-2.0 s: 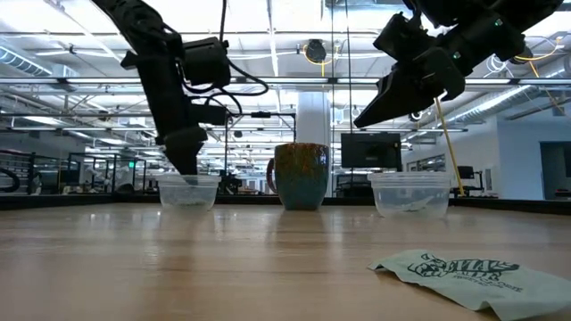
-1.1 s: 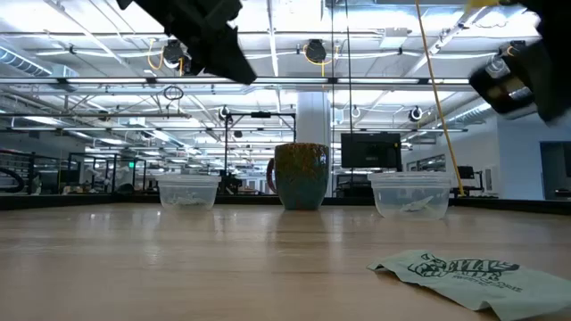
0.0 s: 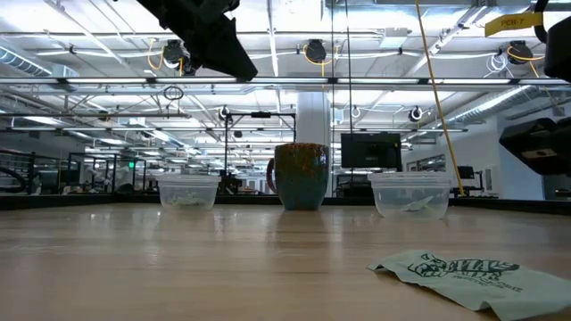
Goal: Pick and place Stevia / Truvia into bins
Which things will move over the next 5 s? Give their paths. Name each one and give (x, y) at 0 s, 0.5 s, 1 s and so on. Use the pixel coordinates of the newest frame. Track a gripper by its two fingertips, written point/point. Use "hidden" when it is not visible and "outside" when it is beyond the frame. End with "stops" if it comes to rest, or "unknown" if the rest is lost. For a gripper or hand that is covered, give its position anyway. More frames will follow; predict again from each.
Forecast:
small green sweetener packet: hidden hidden (409, 146) (407, 180) (409, 190) (410, 196) (412, 199) stops
robot's left gripper: (252, 77)/(256, 73) (253, 76)/(256, 72) (253, 76)/(256, 72) (253, 76)/(256, 73) (253, 77)/(256, 73) (228, 91)/(228, 82) outside outside outside outside outside
robot's right gripper: outside (482, 157)/(477, 155) (397, 130)/(396, 129) (403, 172)/(401, 171) (406, 184)/(402, 181) (388, 161)/(384, 159) (384, 138)/(380, 137) (385, 139)/(381, 138) (384, 138)/(380, 137) (377, 132)/(374, 130) (362, 113)/(360, 113)

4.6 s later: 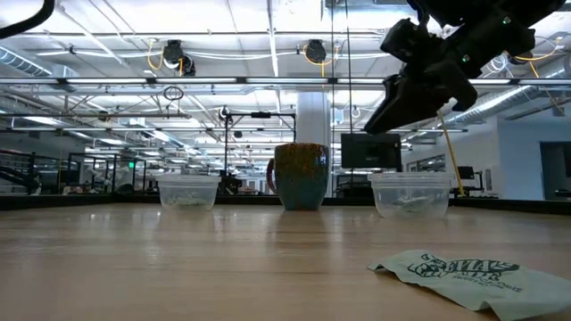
small green sweetener packet: hidden hidden (160, 157) (192, 169) (191, 187) (191, 195) stops
green printed Stevia packet: (478, 281) (478, 281) (478, 281) (478, 281) (478, 281) (478, 281) (478, 281) (478, 281) (478, 281) (469, 278) (414, 259)
robot's left gripper: outside outside (162, 150)/(162, 150) (188, 162)/(188, 162) (200, 167)/(200, 168) (205, 161)/(205, 163) (255, 102)/(257, 103) (268, 77)/(270, 76) stops
robot's right gripper: (375, 129)/(372, 128) (361, 112)/(359, 112) (363, 117)/(363, 118) (381, 147)/(380, 149) (379, 113)/(375, 116) (390, 79)/(382, 82) (402, 33)/(385, 42) (457, 112)/(404, 129) (495, 180)/(426, 198) (448, 227)/(389, 237) (409, 246)/(369, 247)

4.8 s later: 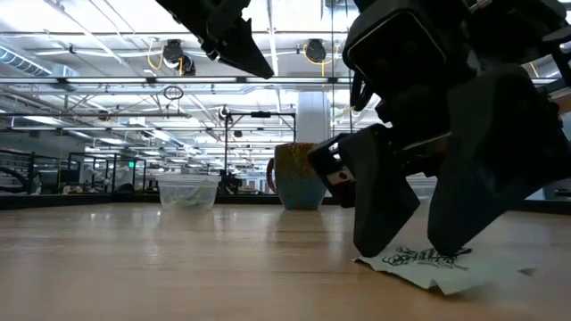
green printed Stevia packet: (443, 267) (372, 245) (340, 223) (365, 166) (394, 149) (405, 177) (409, 196) (411, 201) stops
robot's left gripper: (269, 75)/(271, 74) (269, 75)/(271, 74) (269, 75)/(271, 74) (269, 75)/(271, 74) (270, 73)/(272, 72) (275, 66)/(278, 65) (273, 69)/(276, 68) (209, 70)/(210, 69) (134, 64)/(135, 61) (143, 47)/(142, 42) (126, 41)/(125, 35)
robot's right gripper: (438, 239)/(383, 245) (364, 251)/(349, 250) (342, 253)/(341, 253) (359, 161)/(359, 161) (407, 152)/(407, 152) (406, 166)/(405, 164) (395, 135)/(392, 131) (421, 86)/(419, 86) (457, 59)/(452, 64) (464, 62)/(457, 68) (470, 61)/(463, 67)

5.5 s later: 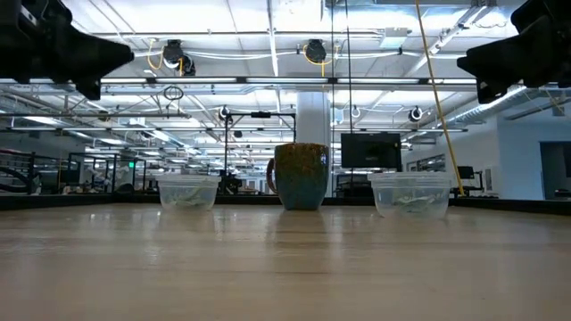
robot's left gripper: (132, 52)/(128, 46) (135, 73)/(132, 68) stops
robot's right gripper: (469, 53)/(462, 60) (469, 63)/(462, 69) (468, 76)/(460, 82) stops

